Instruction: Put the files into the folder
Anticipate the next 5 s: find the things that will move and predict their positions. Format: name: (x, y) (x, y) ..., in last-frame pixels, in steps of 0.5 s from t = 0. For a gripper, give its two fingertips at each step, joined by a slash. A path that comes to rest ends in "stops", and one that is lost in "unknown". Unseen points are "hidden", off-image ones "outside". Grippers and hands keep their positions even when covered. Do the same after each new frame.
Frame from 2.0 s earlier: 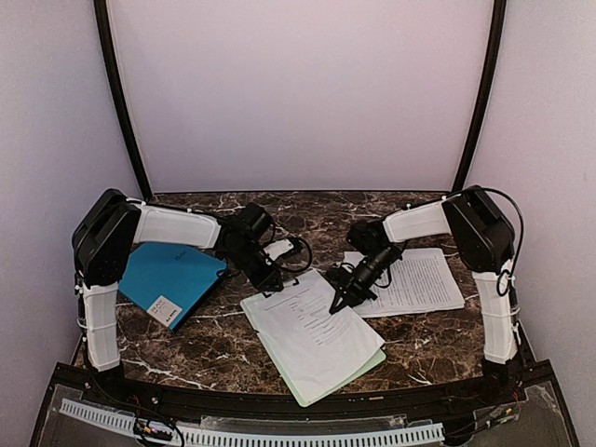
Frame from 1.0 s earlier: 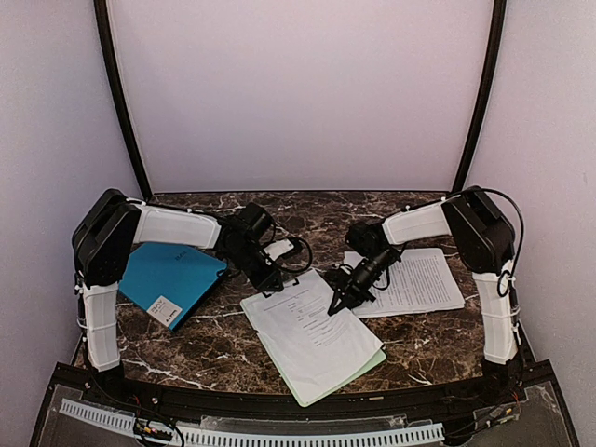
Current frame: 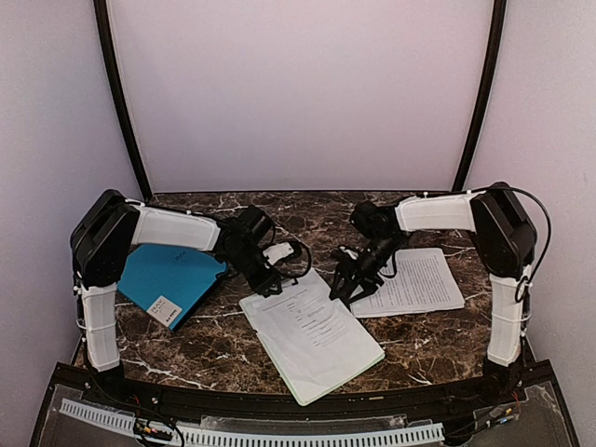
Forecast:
pale green clipboard: (308, 333) (293, 316) (284, 288) (279, 260) (277, 254) stops
white sheet with sparse text: (309, 333) (294, 316) (285, 288) (280, 261) (278, 255) stops
blue folder with black interior: (170, 278) (170, 278) (170, 278) (170, 278) (170, 278) (170, 278) (170, 278) (170, 278) (162, 273) (165, 253) (206, 210)
robot's left gripper: (273, 283)/(279, 292) (264, 268)/(267, 274) (267, 225)/(271, 236) (237, 187)/(257, 212) (192, 231)/(225, 245) (184, 267)/(211, 286) (184, 274)/(204, 293) (183, 275)/(202, 295) (189, 280)/(192, 284) (184, 243)/(184, 244) (201, 188)/(202, 189)
robot's right gripper: (331, 298)/(345, 303) (342, 285)/(357, 287) (361, 275)/(376, 277) (362, 265)/(382, 265) (347, 258)/(368, 256) (339, 271)/(359, 269) (335, 276)/(355, 275) (334, 278)/(352, 277) (332, 279)/(350, 278) (332, 280)/(350, 279) (334, 267)/(354, 266)

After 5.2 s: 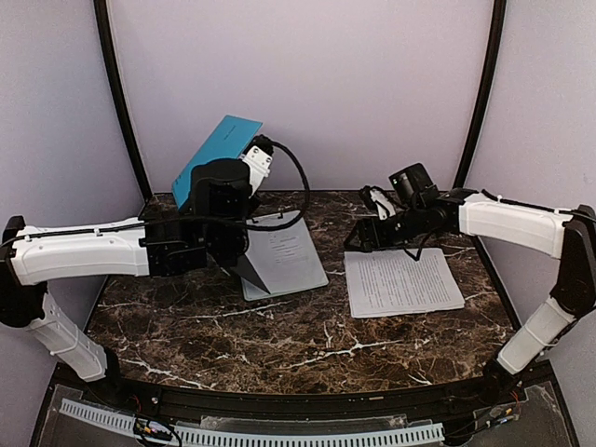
pale green clipboard: (278, 254) (280, 254) (282, 254) (284, 254) (286, 254) (287, 254) (289, 254) (293, 254) stops
white sheet with sparse text: (279, 255) (281, 255) (283, 255) (285, 254) (286, 254) (287, 254) (289, 254) (293, 254) stops
blue folder with black interior: (222, 199) (250, 195) (266, 201) (281, 208) (264, 214) (261, 218) (270, 228) (276, 263) (285, 283) (292, 291) (292, 291)
stack of densely printed pages: (402, 282) (402, 282) (402, 282) (402, 282) (402, 282) (402, 282) (405, 284) (412, 289) stops
robot's left gripper: (224, 170)/(225, 171) (257, 141)/(258, 142) (275, 111)/(276, 112) (270, 144)/(271, 145) (217, 169)/(219, 169) (207, 162)/(208, 162) (236, 170)/(237, 170) (228, 203)/(228, 203) (221, 235)/(230, 234) (200, 236)/(225, 234) (249, 292)/(265, 291)
robot's right gripper: (345, 245)/(366, 244) (355, 236)/(376, 236) (358, 235)/(379, 235) (361, 232)/(383, 232) (344, 271)/(364, 276) (339, 262)/(359, 267) (362, 236)/(383, 241) (363, 244)/(385, 247) (363, 257)/(385, 258) (323, 276)/(341, 272) (300, 284)/(312, 278)

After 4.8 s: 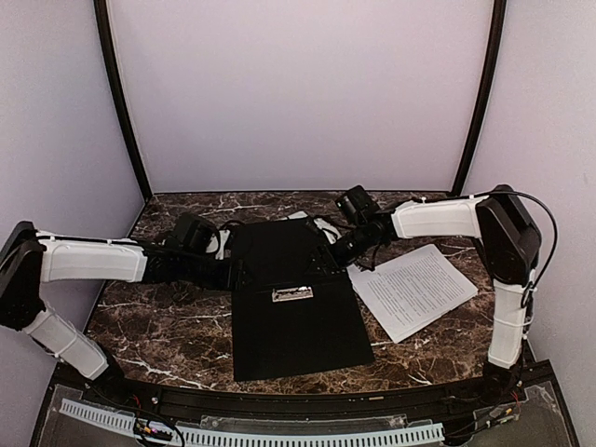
blue folder with black interior: (292, 291) (292, 291) (292, 291) (291, 292) (291, 297) (290, 300) (290, 300) (289, 301) (286, 302) stops
robot's left gripper: (236, 279)/(255, 279) (264, 291)/(276, 289) (274, 289)/(280, 288) (276, 289)/(277, 289) (277, 293)/(278, 293) (277, 296)/(278, 296) (276, 296)/(277, 296) (275, 298)/(276, 297) (270, 300)/(271, 300) stops
robot's right gripper: (303, 276)/(317, 269) (304, 294)/(312, 289) (306, 298)/(314, 293) (306, 298)/(315, 292) (306, 294)/(316, 282) (295, 312)/(302, 297) (296, 310)/(301, 299) (298, 309)/(301, 302) (296, 311)/(300, 304) (295, 311)/(299, 304) (291, 312)/(295, 305)

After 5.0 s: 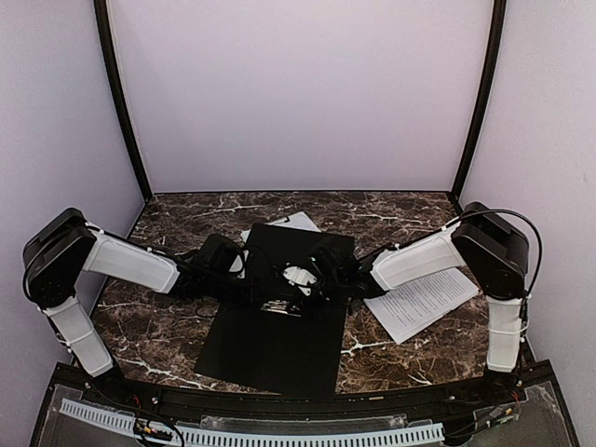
robot's left gripper: (266, 302)/(267, 302) (265, 295)/(266, 295) (273, 291)/(281, 291) (326, 298)/(335, 301) (313, 269)/(330, 280) (359, 254)/(382, 273) (364, 261)/(385, 269) (363, 264)/(380, 269) (366, 277)/(378, 282) stops
robot's right gripper: (291, 312)/(295, 305) (296, 316)/(303, 302) (314, 312)/(323, 298) (340, 312)/(352, 300) (384, 271)/(416, 268) (409, 278)/(440, 291) (416, 299)/(443, 318) (415, 304)/(439, 328) (417, 294)/(434, 323) (417, 290)/(430, 318) (416, 290)/(429, 316)

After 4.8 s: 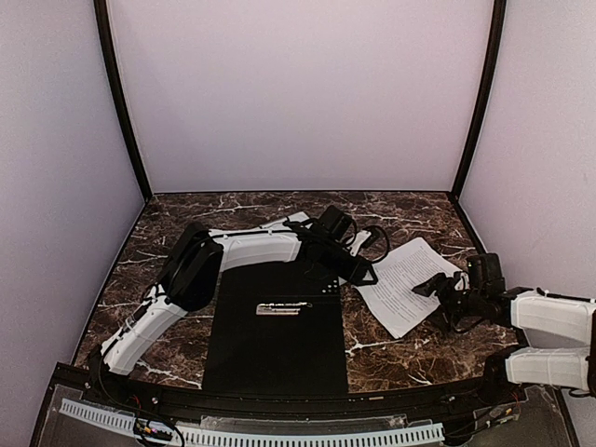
stack of densely printed pages: (410, 285) (407, 283) (401, 287) (392, 272) (390, 268) (387, 268) (386, 274) (388, 278) (393, 270) stops
robot's left gripper: (365, 279)/(376, 284) (367, 285)/(373, 287) (365, 290)/(366, 290) (359, 277)/(359, 277) (361, 270)/(361, 270) (361, 263)/(362, 263) (358, 277)/(358, 277) (350, 281)/(355, 276) (321, 261)/(339, 252) (335, 290)/(353, 276) (345, 293)/(361, 274)
robot's right gripper: (415, 289)/(428, 315) (415, 290)/(428, 314) (413, 288)/(429, 313) (413, 289)/(430, 314) (407, 290)/(420, 313) (404, 289)/(413, 310) (400, 285)/(405, 301) (404, 282)/(404, 282) (411, 262)/(411, 263) (410, 257)/(411, 258) (409, 254)/(409, 255)

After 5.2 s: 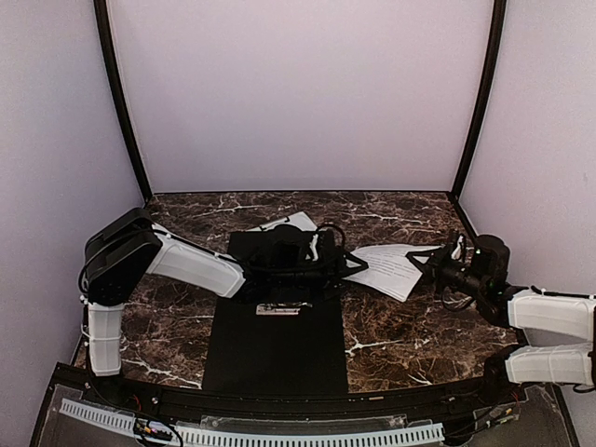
stack of densely printed pages: (391, 268) (391, 270) (389, 275) (386, 276) (379, 280) (365, 289) (351, 299) (328, 325) (298, 363) (286, 357) (282, 355)
robot's left gripper: (351, 285)/(366, 266) (355, 284)/(368, 266) (357, 275)/(365, 260) (357, 269)/(361, 259) (355, 269)/(356, 266) (353, 270)/(354, 270) (325, 273)/(325, 272) (283, 311)/(283, 311) (248, 350)/(249, 350) (233, 342)/(234, 342) (232, 338)/(233, 338)
robot's right gripper: (408, 255)/(408, 255) (408, 259)/(408, 260) (410, 264)/(410, 264) (408, 268)/(408, 268) (405, 270)/(405, 271) (402, 266)/(406, 279) (399, 272)/(421, 290) (413, 284)/(442, 296) (385, 285)/(414, 292) (371, 290)/(399, 293) (366, 291)/(393, 293)

